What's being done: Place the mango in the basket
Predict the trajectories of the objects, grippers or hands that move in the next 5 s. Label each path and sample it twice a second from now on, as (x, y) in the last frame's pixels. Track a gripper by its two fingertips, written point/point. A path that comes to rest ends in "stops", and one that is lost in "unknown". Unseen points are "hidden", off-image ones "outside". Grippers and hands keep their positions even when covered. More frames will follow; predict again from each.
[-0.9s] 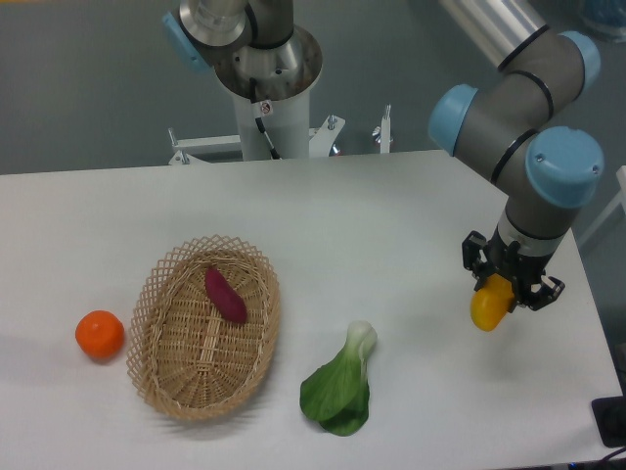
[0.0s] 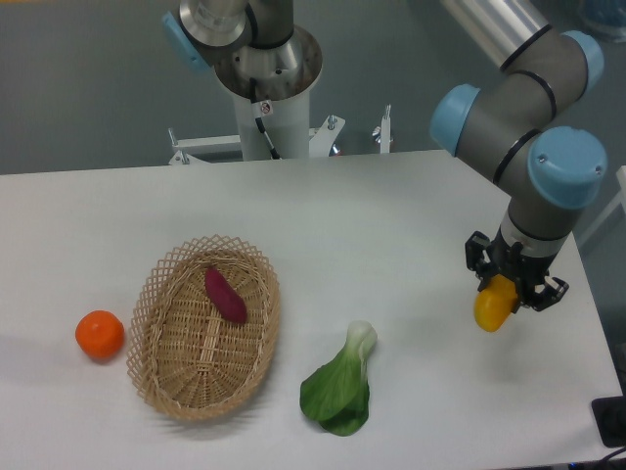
yellow mango: (499, 299) (433, 310) (353, 322) (269, 333) (224, 345) (211, 356) (202, 363) stops
gripper: (516, 307)/(487, 289) (452, 318)/(426, 301) (347, 334)/(323, 315) (253, 349)/(233, 329) (204, 365)/(186, 343) (191, 377)/(161, 339) (210, 381)/(171, 349) (323, 357)/(277, 324) (433, 330)/(383, 297) (476, 326)/(425, 292) (498, 317)/(448, 282)

